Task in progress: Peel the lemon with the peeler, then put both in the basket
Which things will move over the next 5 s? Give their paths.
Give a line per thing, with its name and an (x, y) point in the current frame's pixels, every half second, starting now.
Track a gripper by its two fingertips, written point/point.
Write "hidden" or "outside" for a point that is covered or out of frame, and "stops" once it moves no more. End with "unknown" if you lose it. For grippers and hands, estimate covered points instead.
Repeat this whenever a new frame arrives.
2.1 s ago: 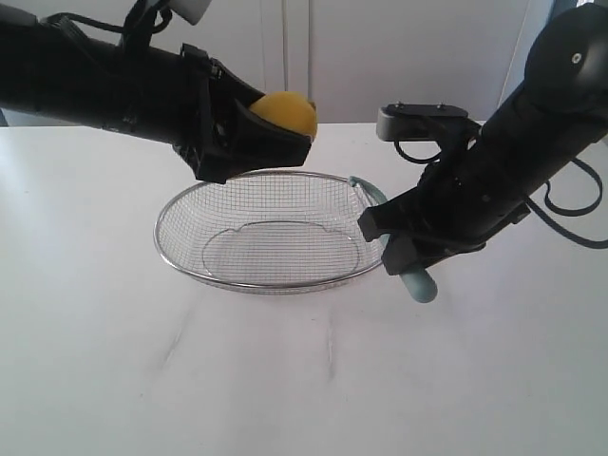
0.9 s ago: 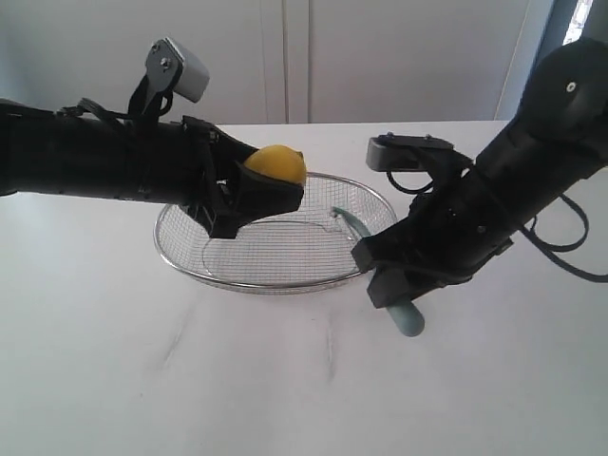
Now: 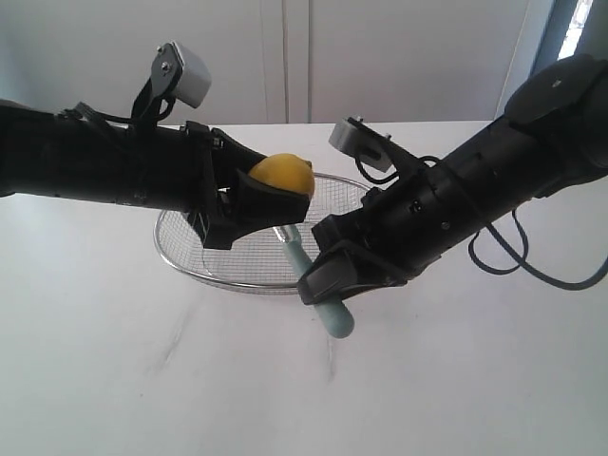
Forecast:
teal peeler: (307, 268) (316, 266) (343, 244) (360, 211) (347, 237) (310, 267) (323, 234) (336, 201) (329, 223) (315, 258) (305, 263)
robot's right gripper: (300, 297)/(318, 298) (309, 295)/(327, 296) (337, 272)/(355, 275) (355, 242)/(373, 245) (344, 267)/(361, 273) (305, 293)/(321, 299) (306, 264)/(322, 271) (325, 220)/(341, 229) (332, 241)/(348, 249) (306, 283)/(322, 291) (295, 287)/(311, 296)

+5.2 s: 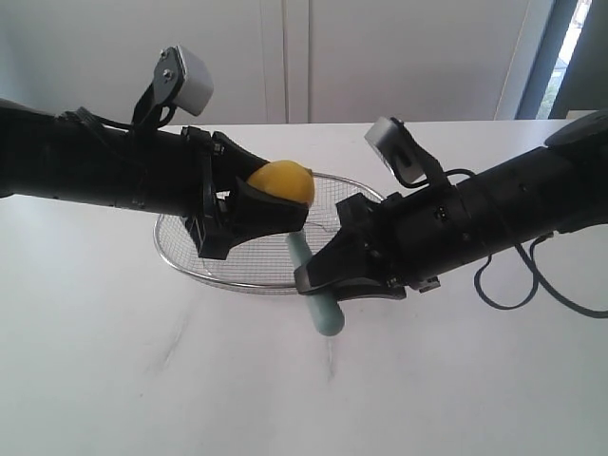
teal peeler: (303, 261) (310, 241) (315, 232) (329, 213) (336, 217) (325, 258) (318, 256) (321, 232) (330, 204) (332, 198) (332, 198)
robot's right gripper: (295, 286)/(311, 294) (299, 266)/(315, 276) (309, 254)/(327, 263) (318, 244)/(337, 254) (328, 234)/(347, 243) (320, 279)/(339, 288) (310, 280)/(328, 290) (312, 260)/(331, 271) (320, 222)/(339, 234) stops

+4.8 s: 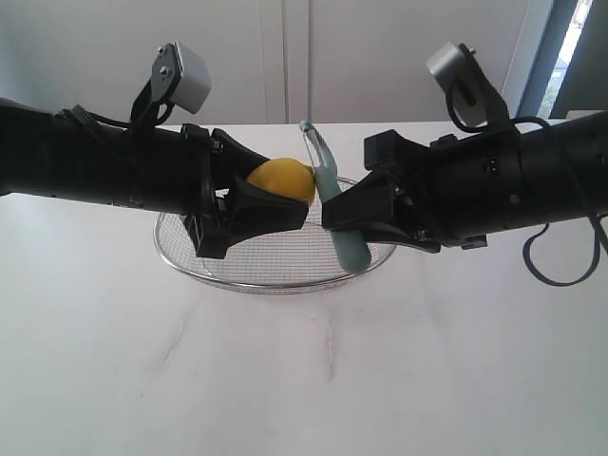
teal peeler: (332, 198) (332, 183) (336, 145) (346, 108) (357, 119) (351, 150) (320, 175) (310, 207) (309, 225) (308, 224) (308, 229)
robot's right gripper: (321, 219)/(340, 231) (323, 215)/(341, 226) (328, 182)/(347, 194) (336, 132)/(356, 142) (352, 136)/(373, 140) (359, 169)/(378, 169) (323, 194)/(340, 188) (315, 228)/(328, 217) (316, 242)/(329, 231) (317, 244)/(330, 233) (317, 248)/(330, 237)

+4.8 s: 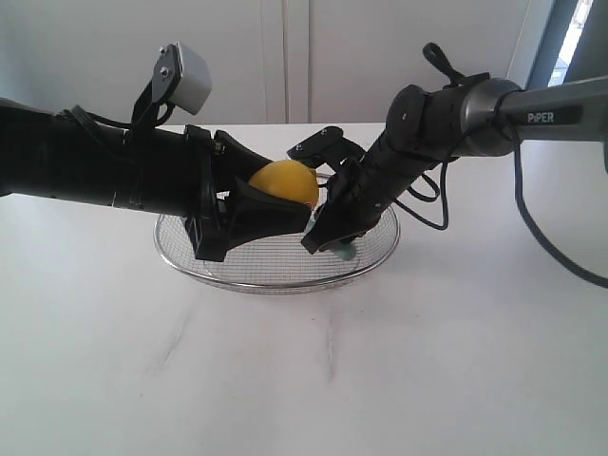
teal peeler: (308, 229) (308, 229) (295, 247) stops
robot's right gripper: (317, 247)/(330, 236) (317, 248)/(330, 237) (312, 253)/(335, 233) (310, 246)/(335, 226) (313, 206)/(329, 195) (326, 203)/(327, 203) (333, 238)/(334, 238) (362, 266)/(362, 266) (383, 272)/(383, 272) (436, 241)/(437, 241) (474, 235)/(474, 235)

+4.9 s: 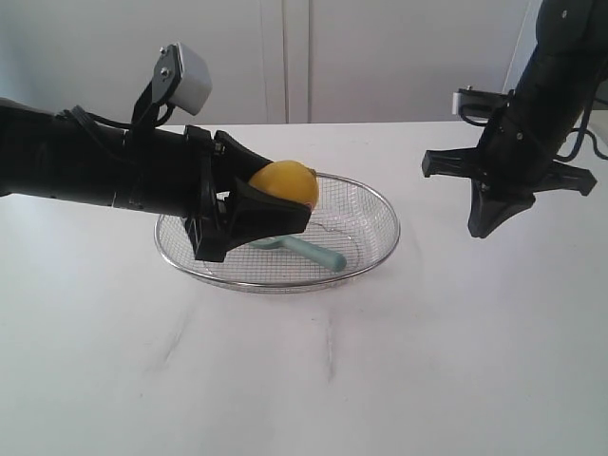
yellow lemon: (283, 187) (283, 187) (283, 187) (248, 186) (228, 184) (218, 188) (220, 201) (221, 212) (220, 220) (218, 228) (218, 233)
robot's left gripper: (292, 183)/(315, 220) (292, 183)/(315, 220) (292, 183)/(315, 220) (250, 185)/(279, 211) (215, 172)/(247, 197) (211, 200)/(244, 222) (206, 208)/(241, 229) (215, 218)/(248, 238) (216, 224)/(248, 244) (213, 230)/(245, 251) (212, 230)/(243, 251)

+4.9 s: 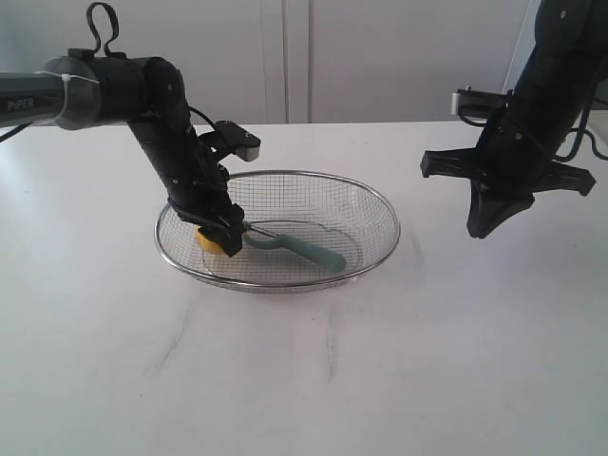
robot's left gripper: (212, 230)/(243, 251) (211, 224)/(248, 251) (211, 224)/(248, 250) (209, 201)/(248, 228) (204, 193)/(237, 209) (206, 221)/(208, 222) (146, 216)/(149, 216) (123, 212)/(126, 212) (123, 212)/(126, 212) (104, 184)/(107, 184) (61, 229)/(65, 228)

